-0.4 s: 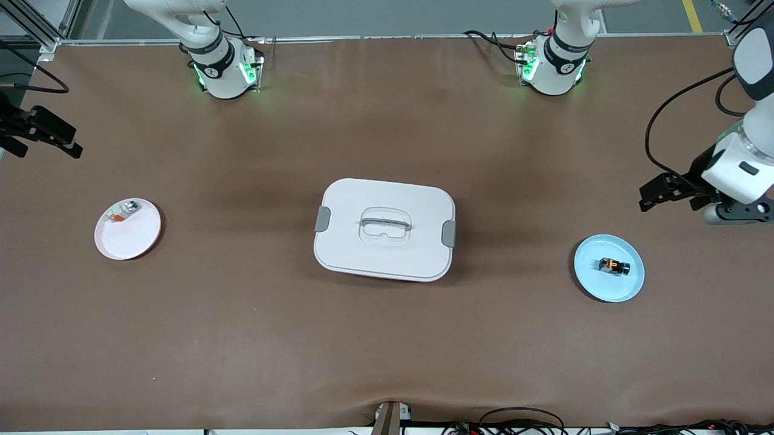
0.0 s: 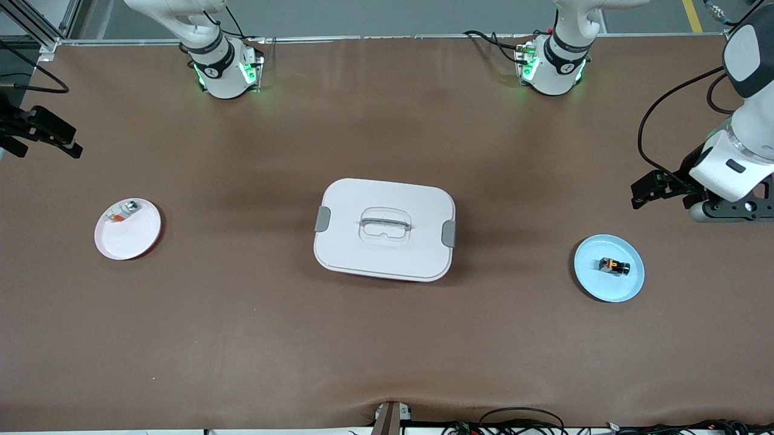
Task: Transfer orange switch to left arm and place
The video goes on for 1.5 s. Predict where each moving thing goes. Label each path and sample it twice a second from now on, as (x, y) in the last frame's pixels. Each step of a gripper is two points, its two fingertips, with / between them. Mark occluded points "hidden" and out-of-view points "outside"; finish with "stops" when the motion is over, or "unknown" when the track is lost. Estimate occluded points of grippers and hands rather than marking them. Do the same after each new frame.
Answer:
robot's left gripper: (636, 205)/(683, 205) (649, 202)/(699, 202) (652, 188)/(704, 188) (653, 187)/(705, 187)

